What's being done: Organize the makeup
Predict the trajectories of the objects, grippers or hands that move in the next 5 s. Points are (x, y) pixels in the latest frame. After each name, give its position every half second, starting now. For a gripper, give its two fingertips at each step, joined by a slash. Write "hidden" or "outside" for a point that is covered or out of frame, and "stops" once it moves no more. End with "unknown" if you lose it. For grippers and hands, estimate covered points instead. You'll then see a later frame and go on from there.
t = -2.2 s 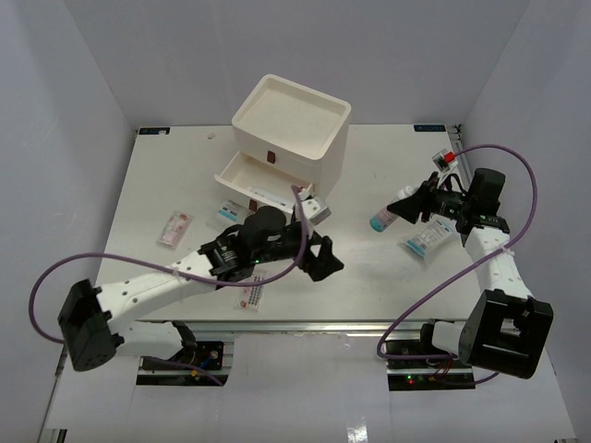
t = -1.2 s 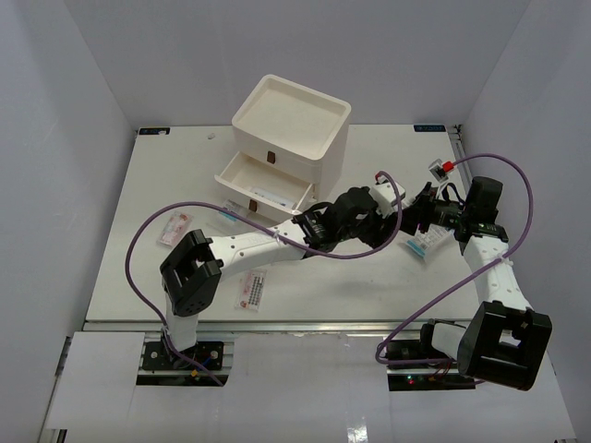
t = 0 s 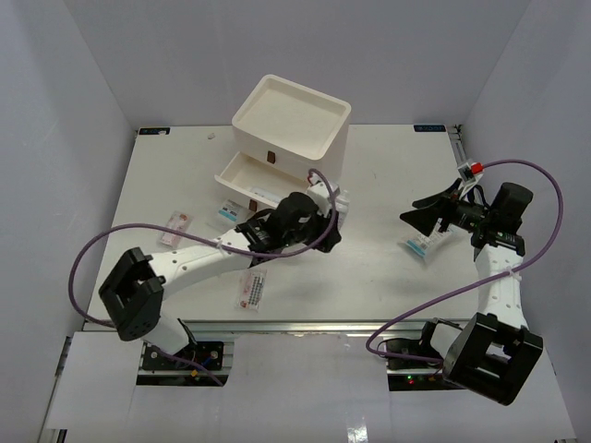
pink and teal bottle: (338, 211) (270, 173) (257, 169) (273, 175) (269, 177) (267, 179) (265, 181) (271, 175) (277, 170) (283, 164) (285, 161)
white drawer organizer: (291, 143) (291, 143) (291, 143) (291, 143) (291, 143) (291, 143) (291, 143) (297, 139) (303, 134) (308, 130) (311, 128)
white drawer with brown tab: (264, 188) (264, 188) (264, 188) (264, 188) (264, 188) (264, 188) (264, 188) (271, 183) (277, 178) (284, 173) (285, 171)
robot's left gripper: (326, 228)/(340, 236) (253, 170)/(262, 158) (262, 179)/(269, 165) (261, 181)/(271, 155) (242, 179)/(260, 167) (243, 245)/(254, 242) (252, 237)/(259, 235) (263, 209)/(269, 208) (273, 202)/(280, 200) (271, 193)/(279, 192) (274, 185)/(282, 186)
robot's right gripper: (401, 213)/(413, 202) (401, 214)/(414, 202) (400, 215)/(413, 204) (400, 215)/(413, 204) (392, 228)/(405, 203) (303, 193)/(314, 159) (278, 166)/(292, 143) (285, 151)/(288, 146) (293, 142)/(296, 138) (298, 139)/(301, 134) (303, 135)/(306, 130)

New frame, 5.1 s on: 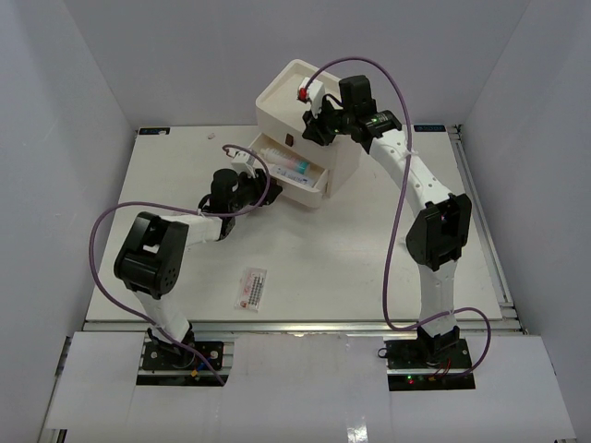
white drawer organizer: (311, 127) (310, 128) (304, 133) stops
robot's left gripper: (271, 185)/(280, 186) (267, 180)/(279, 182) (269, 152)/(283, 156) (261, 152)/(275, 157) (265, 187)/(277, 189) (277, 175)/(288, 176) (278, 171)/(291, 172) (266, 189)/(283, 192) (272, 193)/(287, 196) (280, 189)/(283, 190) (276, 197)/(276, 198)

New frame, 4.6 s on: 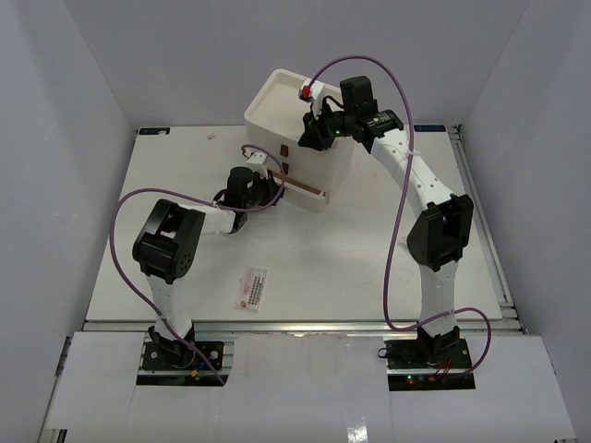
white drawer with brown tab: (289, 187) (284, 193) (276, 201) stops
clear false eyelash pack: (251, 289) (251, 289) (251, 289) (251, 289) (251, 289) (251, 289) (251, 289) (253, 286) (266, 236) (279, 186) (282, 180)
robot's left gripper: (281, 190)/(282, 190) (272, 201)/(273, 202) (259, 217)/(260, 217) (245, 199)/(266, 201) (235, 212)/(259, 211) (242, 275)/(268, 270) (234, 287)/(263, 286) (238, 287)/(264, 288) (259, 260)/(280, 256) (273, 185)/(284, 167) (274, 186)/(282, 167)
robot's right gripper: (298, 144)/(300, 141) (298, 145)/(300, 141) (295, 148)/(299, 143) (297, 163)/(309, 141) (354, 208)/(368, 183) (361, 251)/(372, 227) stops

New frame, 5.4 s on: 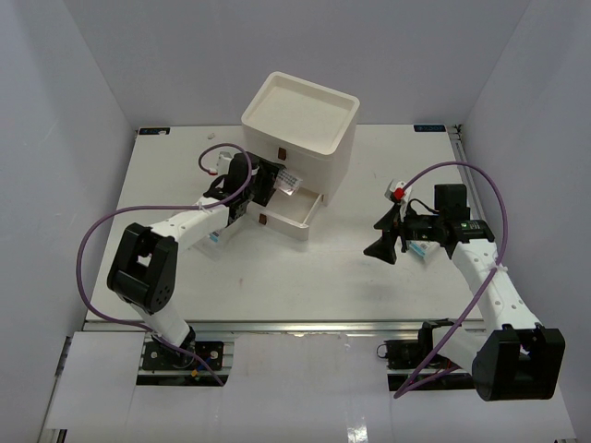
clear false eyelash pack: (283, 180) (288, 209) stops
small pink packet: hidden hidden (175, 229) (175, 229) (175, 229) (175, 229) (175, 229) (177, 230) (178, 227) (213, 182) (258, 189)
robot's left gripper: (273, 188)/(282, 166) (270, 192)/(280, 171) (189, 198)/(204, 175) (159, 216)/(186, 206) (173, 207)/(200, 212) (167, 214)/(193, 220) (168, 224)/(193, 229) (172, 225)/(192, 229) (171, 219)/(190, 219) (205, 181)/(220, 172) (252, 188)/(261, 173)

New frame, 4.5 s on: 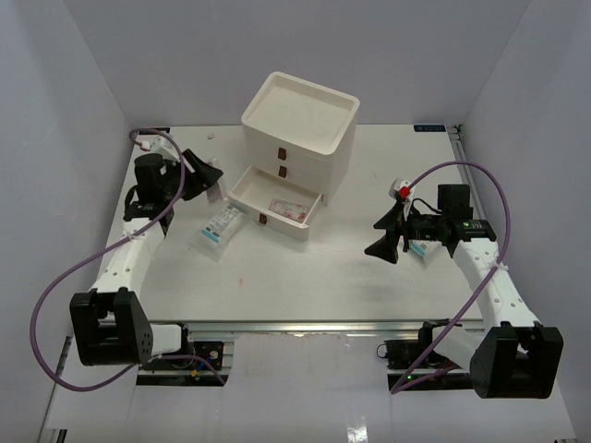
white drawer with brown tab: (275, 202) (275, 202) (275, 202) (275, 202) (275, 202) (275, 202) (278, 198) (284, 191) (290, 185) stops
small pink packet: (213, 182) (258, 189) (267, 187) (264, 196) (263, 199) (263, 199) hidden hidden hidden hidden hidden
robot's left gripper: (205, 181)/(220, 172) (252, 188)/(261, 173) (256, 189)/(267, 169) (255, 180)/(270, 162) (252, 225)/(268, 227) (260, 249)/(270, 247) (270, 226)/(279, 225) (273, 208)/(284, 207) (279, 190)/(290, 189) (272, 191)/(286, 189) (244, 175)/(270, 178)
robot's right gripper: (365, 249)/(374, 226) (366, 248)/(376, 226) (369, 248)/(379, 225) (369, 227)/(379, 199) (313, 173)/(325, 142) (294, 159)/(306, 137) (299, 148)/(302, 143) (299, 148)/(301, 144) (299, 148)/(301, 144) (316, 148)/(335, 123) (406, 209)/(434, 202)

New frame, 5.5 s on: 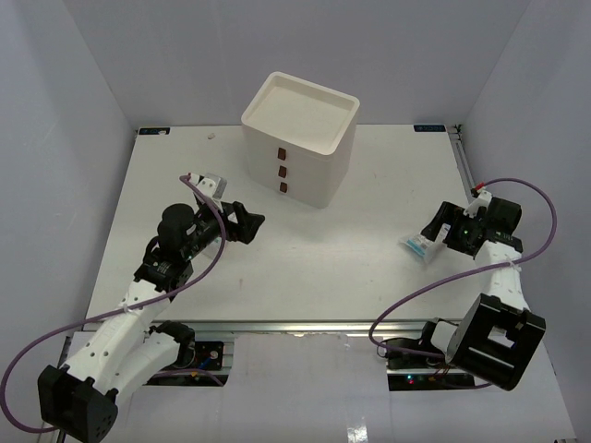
white pouch with blue label: (428, 239) (428, 238) (430, 232) (422, 207) (346, 132) (327, 113) (323, 120) stops
white pouch with blue label: (219, 229) (219, 229) (219, 229) (219, 229) (219, 229) (219, 229) (219, 229) (219, 229) (223, 220) (242, 174) (261, 128)
robot's left gripper: (238, 205)/(263, 215) (238, 212)/(263, 225) (237, 212)/(262, 224) (235, 212)/(261, 224) (231, 212)/(257, 222) (226, 212)/(254, 221) (223, 212)/(251, 220) (222, 217)/(245, 221) (224, 223)/(236, 226) (229, 216)/(231, 217) (251, 142)/(253, 142)
robot's right gripper: (423, 232)/(450, 242) (428, 238)/(444, 249) (432, 238)/(437, 242) (422, 214)/(424, 214) (349, 145)/(350, 144) (327, 120)/(334, 118) (331, 122)/(350, 113) (356, 240)/(362, 219) (370, 240)/(377, 218) (374, 238)/(381, 216) (374, 238)/(382, 216)

